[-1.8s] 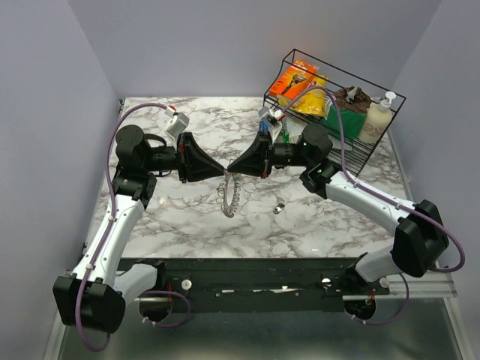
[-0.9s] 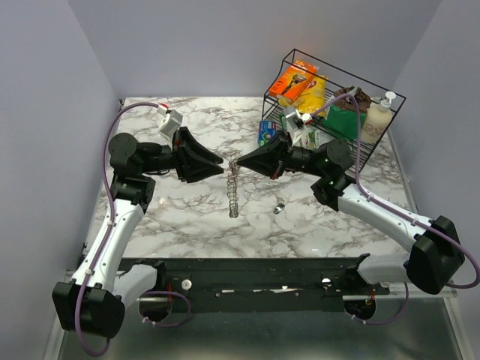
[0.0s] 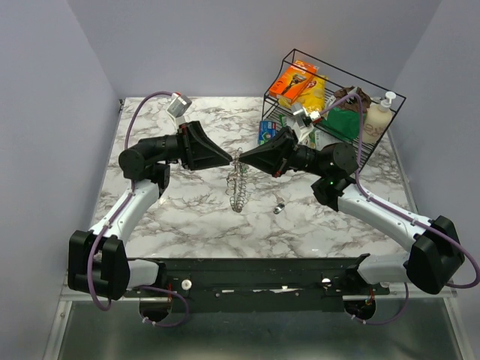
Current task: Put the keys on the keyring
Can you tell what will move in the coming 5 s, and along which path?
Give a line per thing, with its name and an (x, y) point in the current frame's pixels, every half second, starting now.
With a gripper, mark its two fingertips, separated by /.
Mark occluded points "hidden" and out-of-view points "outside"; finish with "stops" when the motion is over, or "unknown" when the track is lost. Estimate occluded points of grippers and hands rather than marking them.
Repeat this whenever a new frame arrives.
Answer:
metal keyring disc with wire loops: (238, 183) (240, 190) (246, 185) (245, 186) (244, 186) (236, 181) (227, 182) (223, 180) (223, 181) (223, 187) (223, 190)
robot's left gripper: (232, 156)/(230, 159) (233, 161)/(232, 163) (237, 162)/(237, 165) (238, 161)/(238, 161) (238, 163)/(238, 163) (231, 161)/(231, 161) (224, 166)/(224, 166) (218, 163)/(218, 163) (219, 169)/(219, 169) (219, 173)/(219, 173) (219, 174)/(219, 174)
robot's right gripper: (240, 156)/(240, 156) (239, 155)/(239, 155) (239, 156)/(239, 156) (239, 155)/(239, 155) (239, 159)/(239, 157) (240, 171)/(241, 154) (240, 171)/(245, 150) (241, 180)/(250, 162) (254, 177)/(270, 170) (279, 192)/(295, 194) (283, 200)/(291, 202)

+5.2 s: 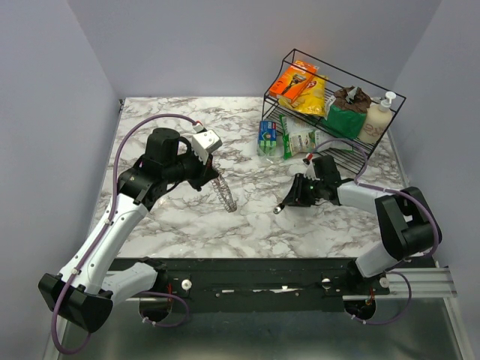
metal keyring disc with wire loops: (222, 189) (223, 188) (223, 188) (227, 189) (227, 190) (230, 190) stops
key with black tag: (278, 206) (278, 206) (278, 205) (279, 197) (278, 182) (276, 180) (260, 182) (246, 180) (238, 181) stops
robot's left gripper: (219, 174)/(219, 174) (220, 174)/(220, 174) (221, 174)/(221, 174) (222, 175)/(222, 175) (223, 175)/(223, 175) (225, 175)/(225, 175) (227, 176)/(227, 176) stops
robot's right gripper: (284, 202)/(289, 203) (283, 201)/(286, 202) (284, 201)/(284, 201) (283, 192)/(283, 192) (280, 175)/(280, 175) (278, 172)/(278, 172) (264, 174)/(264, 174) (247, 173)/(247, 173) (236, 172)/(236, 172) stops

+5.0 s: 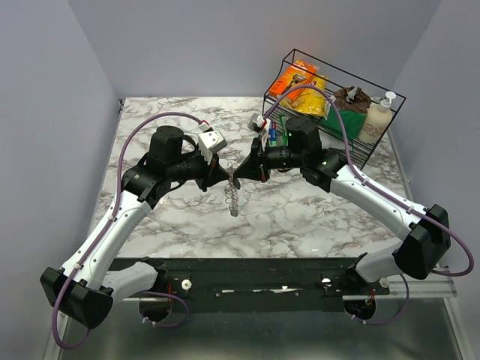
metal keyring disc with wire loops: (232, 191) (233, 191) (234, 191) (233, 191) (238, 208) (244, 212) stops
key with red tag: hidden hidden hidden hidden (235, 196) (248, 190) stops
key with blue tag: hidden hidden hidden hidden (225, 195) (233, 191) stops
robot's left gripper: (230, 176)/(230, 176) (230, 177)/(230, 177) (230, 177)/(230, 177) (230, 177)/(230, 177) (232, 172)/(232, 172) (232, 175)/(232, 175) (236, 180)/(242, 186) (234, 197)/(245, 201) (233, 204)/(244, 207) stops
robot's right gripper: (234, 174)/(234, 174) (233, 170)/(233, 170) (234, 170)/(234, 170) (236, 175)/(236, 175) (237, 181)/(237, 181) (239, 184)/(239, 183) (252, 195)/(262, 189) (255, 203)/(268, 197) (255, 208)/(269, 201) stops

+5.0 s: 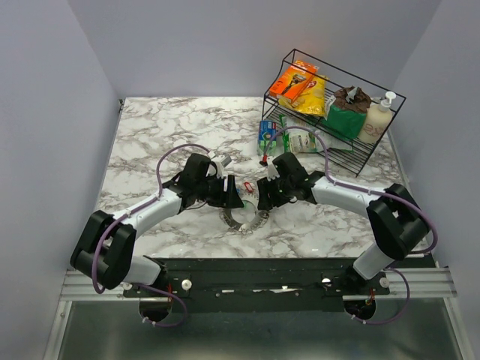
metal keyring disc with wire loops: (245, 213) (243, 212) (242, 212) (235, 213) (227, 214) (227, 219) stops
key with red tag: (248, 187) (248, 187) (248, 187) (245, 190) (240, 194) (241, 199) stops
robot's left gripper: (231, 203)/(243, 205) (222, 193)/(233, 193) (218, 192)/(229, 190) (218, 193)/(228, 191) (216, 193)/(227, 191) (214, 195)/(225, 192) (212, 196)/(223, 193) (215, 197)/(226, 195) (229, 203)/(239, 203) (232, 203)/(241, 202) (233, 200)/(242, 199)
robot's right gripper: (258, 207)/(269, 203) (259, 209)/(268, 205) (263, 209)/(263, 209) (258, 204)/(258, 204) (246, 215)/(247, 215) (240, 219)/(251, 208) (249, 208)/(260, 202) (248, 209)/(258, 204) (249, 213)/(257, 210) stops

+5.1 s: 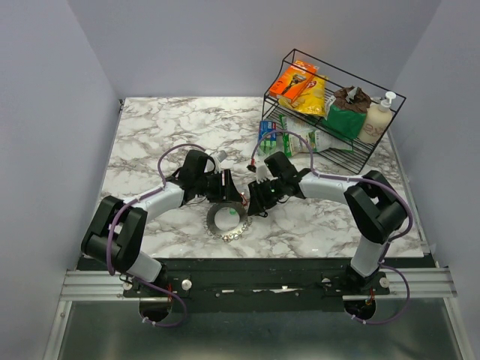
robot's left gripper: (233, 200)/(242, 199) (233, 200)/(243, 199) (233, 200)/(243, 199) (237, 189)/(246, 191) (237, 192)/(245, 193) (236, 194)/(244, 195) (236, 194)/(244, 195) (235, 195)/(243, 196) (223, 193)/(232, 192) (203, 195)/(212, 190) (207, 203)/(214, 200)
robot's right gripper: (248, 214)/(253, 211) (248, 212)/(249, 212) (248, 211)/(248, 211) (245, 207)/(245, 207) (249, 215)/(250, 214) (249, 214)/(252, 212) (249, 208)/(253, 206) (248, 205)/(252, 203) (244, 200)/(248, 197) (231, 196)/(235, 193) (237, 201)/(242, 198)

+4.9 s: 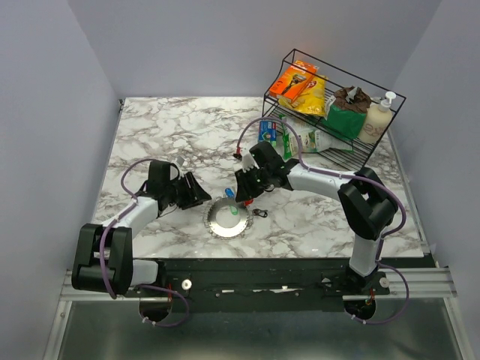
metal keyring disc with wire loops: (228, 217) (228, 217) (221, 215) (214, 207) (216, 190) (222, 184) (225, 184) (224, 188) (221, 196) (217, 198) (215, 197)
key with blue tag: (229, 193) (229, 193) (228, 191) (230, 188) (239, 180) (247, 178) (249, 180) (250, 182) (248, 187) (242, 190) (240, 191)
robot's left gripper: (203, 201)/(211, 197) (225, 213)/(225, 213) (212, 211)/(212, 211) (209, 199)/(209, 199) (220, 182)/(220, 182) (233, 183)/(233, 183) (235, 191)/(235, 191) (231, 195)/(231, 195) (215, 201)/(215, 201) (202, 203)/(210, 204) (190, 196)/(199, 194)
robot's right gripper: (236, 200)/(240, 198) (239, 200)/(244, 197) (241, 206)/(247, 203) (241, 212)/(246, 209) (245, 209)/(251, 206) (254, 201)/(261, 199) (253, 200)/(260, 198) (255, 198)/(262, 195) (247, 179)/(257, 177) (237, 171)/(247, 169) (222, 176)/(228, 173)

